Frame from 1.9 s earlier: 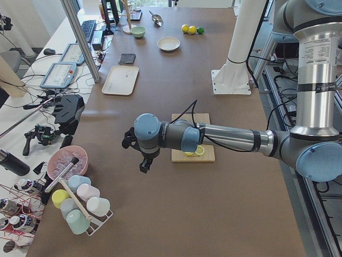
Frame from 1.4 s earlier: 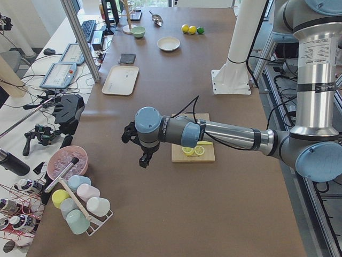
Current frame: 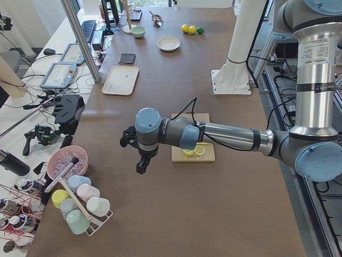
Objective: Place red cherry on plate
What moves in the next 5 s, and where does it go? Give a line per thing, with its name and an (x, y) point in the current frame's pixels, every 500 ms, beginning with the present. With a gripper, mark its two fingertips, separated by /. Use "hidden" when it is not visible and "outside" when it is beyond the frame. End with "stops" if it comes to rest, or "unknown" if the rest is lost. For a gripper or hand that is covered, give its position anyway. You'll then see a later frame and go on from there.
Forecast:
cream round plate: (168, 44) (168, 44) (168, 44) (168, 44) (168, 44) (168, 44) (168, 44) (169, 44) (169, 45) (172, 55) (174, 64)
robot's left gripper: (144, 171)/(153, 155) (144, 170)/(153, 153) (143, 165)/(152, 149) (146, 153)/(153, 138) (150, 141)/(157, 126) (156, 129)/(161, 115) (160, 123)/(165, 110) (161, 122)/(164, 108) (161, 121)/(165, 108) (169, 115)/(171, 102) (178, 122)/(180, 111)
robot's right gripper: (175, 4)/(173, 1) (175, 4)/(173, 1) (174, 4)/(172, 2) (173, 8)/(170, 6) (169, 18)/(167, 15) (164, 30)/(163, 26) (166, 36)/(164, 32) (167, 39)/(165, 37) (166, 39)/(166, 39) (166, 43)/(166, 43) (173, 57)/(173, 57)

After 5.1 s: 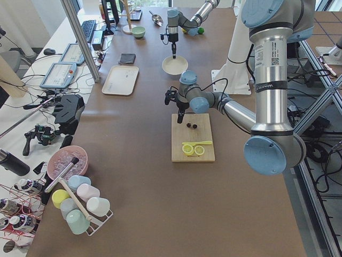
cream round plate: (175, 65) (176, 70) (178, 76) (180, 79) stops
pair of dark red cherries: (192, 126) (192, 126) (192, 126) (191, 121) (187, 104) (183, 87) (180, 74) (180, 76) (181, 78) stops
robot's left gripper: (179, 123)/(181, 112) (186, 128)/(188, 118) (189, 127)/(190, 122) (191, 124)/(191, 124) (187, 109)/(187, 109) (181, 79)/(181, 79) (180, 73)/(180, 73) (181, 75)/(181, 75) (182, 76)/(182, 75) (178, 75)/(179, 69) (159, 84)/(163, 75)
robot's right gripper: (174, 58)/(174, 58) (179, 68)/(179, 68) (180, 71)/(180, 71) (180, 72)/(180, 71) (175, 68)/(176, 66) (167, 50)/(168, 48) (167, 34)/(167, 32) (169, 31)/(168, 29) (168, 30)/(167, 27) (166, 27)/(166, 25) (163, 20)/(163, 17)

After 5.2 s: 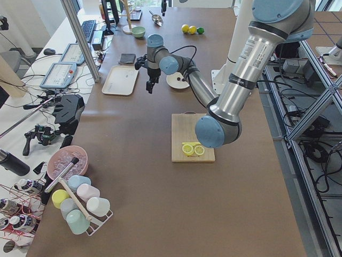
robot's left gripper: (151, 94)/(157, 84) (138, 132)/(147, 119) (141, 166)/(150, 149) (144, 172)/(152, 153) (144, 175)/(151, 156) (142, 177)/(150, 158) (142, 174)/(151, 156) (142, 174)/(151, 156) (144, 175)/(153, 157) (146, 172)/(155, 154) (147, 171)/(155, 153)
robot's right gripper: (163, 16)/(162, 12) (165, 6)/(163, 2) (168, 2)/outside stops

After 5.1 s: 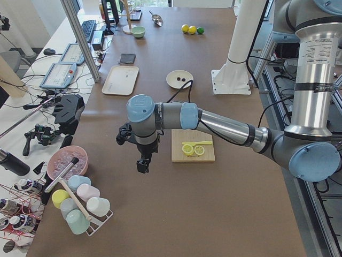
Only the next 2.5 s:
robot's left gripper: (147, 171)/(155, 153) (147, 172)/(156, 154) (150, 173)/(159, 155) (154, 174)/(162, 155) stops

